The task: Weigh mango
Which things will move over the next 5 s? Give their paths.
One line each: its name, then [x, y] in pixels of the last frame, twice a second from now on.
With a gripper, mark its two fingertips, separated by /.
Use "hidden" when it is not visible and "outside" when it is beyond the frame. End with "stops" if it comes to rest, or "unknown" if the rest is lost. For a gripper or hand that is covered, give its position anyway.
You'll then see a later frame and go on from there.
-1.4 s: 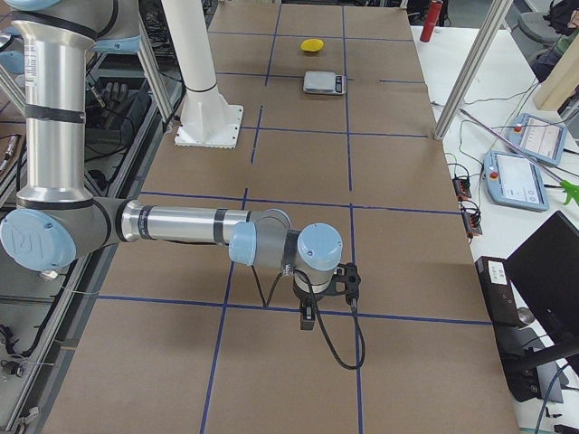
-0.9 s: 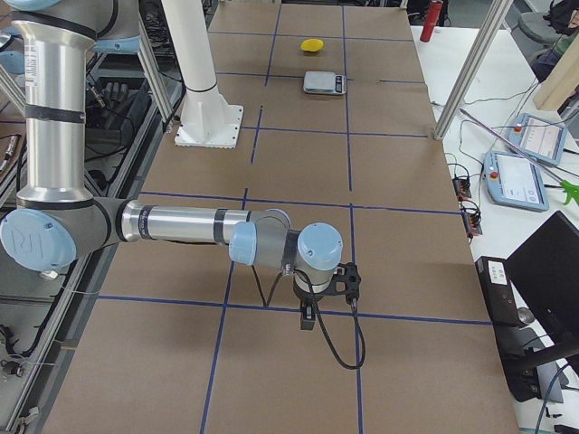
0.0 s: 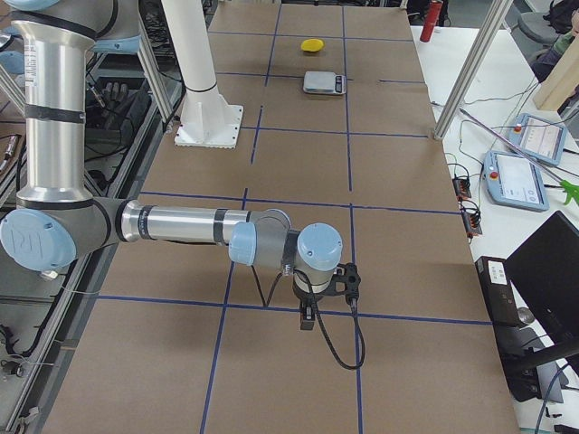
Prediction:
yellow mango: [312, 45] [312, 45] [312, 45] [312, 45] [317, 49] [322, 53] [325, 58] [324, 64] [323, 69] stops
right gripper: outside outside outside [314, 52]/[315, 44] [318, 56]/[319, 48] [323, 60]/[324, 53] [326, 65]/[327, 58] [325, 71]/[326, 64] [324, 76]/[325, 69] [324, 79]/[325, 72] [329, 74]/[329, 66]

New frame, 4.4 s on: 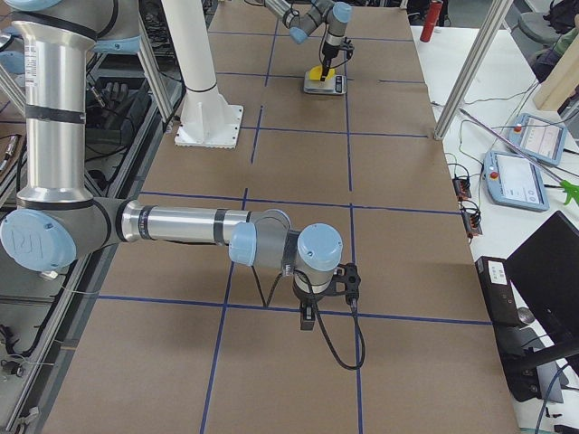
right gripper: [323, 80]/[324, 73] [328, 75]/[328, 67] [333, 66]/[333, 58] [339, 28]/[339, 22] outside outside outside outside outside outside outside

